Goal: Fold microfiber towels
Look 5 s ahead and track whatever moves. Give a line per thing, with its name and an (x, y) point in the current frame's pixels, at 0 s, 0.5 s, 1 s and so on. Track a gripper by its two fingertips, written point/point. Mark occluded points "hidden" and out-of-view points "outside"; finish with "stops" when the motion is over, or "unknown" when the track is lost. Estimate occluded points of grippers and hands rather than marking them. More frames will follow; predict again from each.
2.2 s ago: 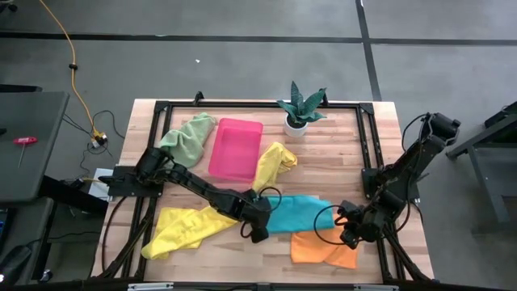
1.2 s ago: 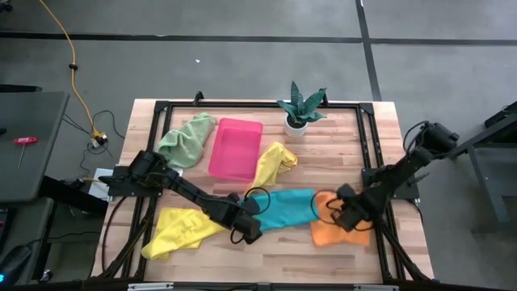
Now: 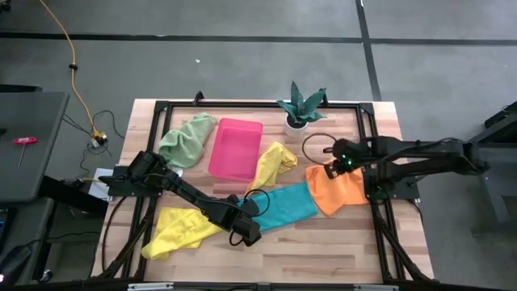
orange microfiber towel: (336, 187) (336, 184) (338, 152) (338, 144) stops
robot's left gripper: (247, 223)/(247, 223) (248, 224)/(248, 224) (248, 224)/(248, 224) (248, 224)/(248, 224) (250, 220)/(250, 220) (252, 215)/(252, 215) (257, 210)/(257, 210) (259, 212)/(259, 212) (259, 211)/(259, 211) (264, 208)/(264, 208) (248, 204)/(248, 204)
robot's right gripper: (333, 170)/(333, 170) (330, 187)/(330, 187) (333, 152)/(333, 152) (330, 135)/(330, 135) (322, 183)/(322, 183) (313, 200)/(313, 200) (320, 211)/(320, 211) (330, 211)/(330, 211) (335, 206)/(335, 206) (330, 208)/(336, 205) (323, 204)/(333, 201)

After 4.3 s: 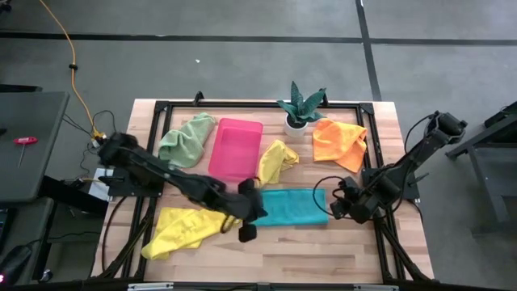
teal microfiber towel: (288, 207) (288, 207) (288, 207) (288, 207) (288, 207) (305, 204) (309, 203) (307, 203) (302, 204) (298, 205) (295, 205)
robot's left gripper: (268, 214)/(268, 214) (249, 204)/(249, 204) (248, 204)/(248, 204) (247, 204)/(247, 204) (246, 204)/(246, 204) (246, 204)/(246, 204) (247, 200)/(247, 200) stops
robot's right gripper: (332, 208)/(335, 207) (326, 205)/(335, 201) (319, 207)/(329, 205) (320, 208)/(327, 206) (322, 205)/(323, 205) (337, 199)/(337, 199) (345, 198)/(345, 198) (323, 203)/(323, 203) (303, 202)/(303, 202) (295, 207)/(295, 207) (292, 204)/(292, 204)

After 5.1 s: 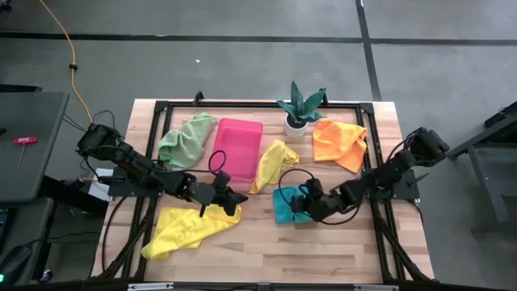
teal microfiber towel: (294, 205) (294, 205) (295, 205) (295, 205) (295, 205) (295, 205) (297, 203) (314, 198) (327, 194) (320, 197) (306, 203)
robot's left gripper: (248, 199)/(248, 199) (248, 199)/(248, 199) (250, 199)/(250, 199) (267, 215)/(267, 215) (273, 213)/(273, 213) (272, 211)/(272, 211) (272, 211)/(272, 211) (276, 211)/(276, 211) (277, 208)/(277, 208) stops
robot's right gripper: (290, 204)/(291, 204) (280, 204)/(286, 201) (306, 214)/(312, 207) (323, 217)/(330, 213) (313, 205)/(321, 204) (307, 205)/(315, 204) (310, 200)/(310, 200) (337, 195)/(337, 195) (338, 190)/(338, 190) (325, 195)/(325, 195) (311, 202)/(311, 202)

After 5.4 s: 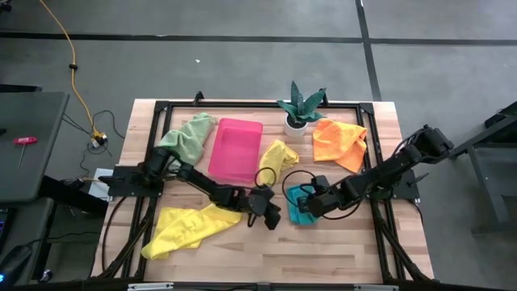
teal microfiber towel: (301, 205) (298, 205) (294, 206) stops
robot's left gripper: (281, 210)/(281, 210) (286, 210)/(286, 210) (286, 211)/(286, 211) (284, 214)/(284, 214) (280, 212)/(280, 212) (284, 199)/(284, 199) (285, 190)/(285, 190) (286, 185)/(286, 185) (283, 199)/(281, 206) (285, 205)/(275, 213) (291, 201)/(280, 207)
robot's right gripper: (307, 204)/(307, 204) (301, 203)/(301, 203) (291, 207)/(293, 206) (290, 206)/(297, 204) (299, 211)/(300, 209) (297, 223)/(297, 223) (294, 228)/(294, 228) (309, 214)/(309, 214) (325, 186)/(325, 186) stops

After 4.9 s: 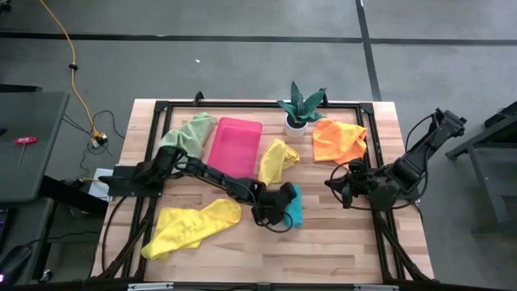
teal microfiber towel: (290, 206) (291, 206) (289, 199) (277, 171) (251, 138) (241, 134) stops
robot's left gripper: (290, 201)/(280, 208) (286, 204)/(283, 207) (284, 200)/(284, 200) (276, 173)/(276, 173) (237, 125)/(237, 125) (237, 135)/(237, 135) (237, 132)/(237, 132) (240, 135)/(240, 136) (237, 132)/(238, 139) (236, 125)/(236, 136) (252, 134)/(256, 144)

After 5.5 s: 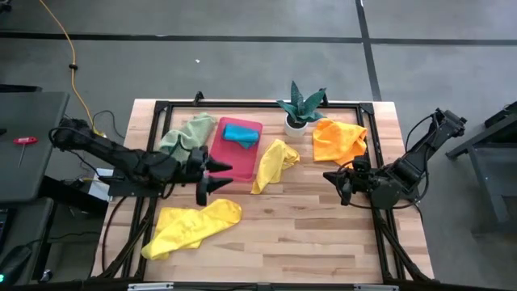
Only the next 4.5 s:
robot's left gripper: (233, 169)/(234, 180) (234, 168)/(235, 179) (167, 187)/(173, 195) (167, 198)/(172, 208) (161, 201)/(164, 211) (163, 207)/(165, 217) (159, 210)/(160, 215) (162, 212)/(162, 212) (173, 209)/(173, 209) (216, 197)/(216, 197)
robot's right gripper: (324, 175)/(324, 175) (323, 174)/(323, 174) (320, 160)/(320, 160) (318, 154)/(318, 154) (318, 155)/(318, 155) (318, 157)/(318, 157) (318, 159)/(318, 159) (318, 159)/(318, 159) (317, 157)/(317, 157) (307, 168)/(307, 168)

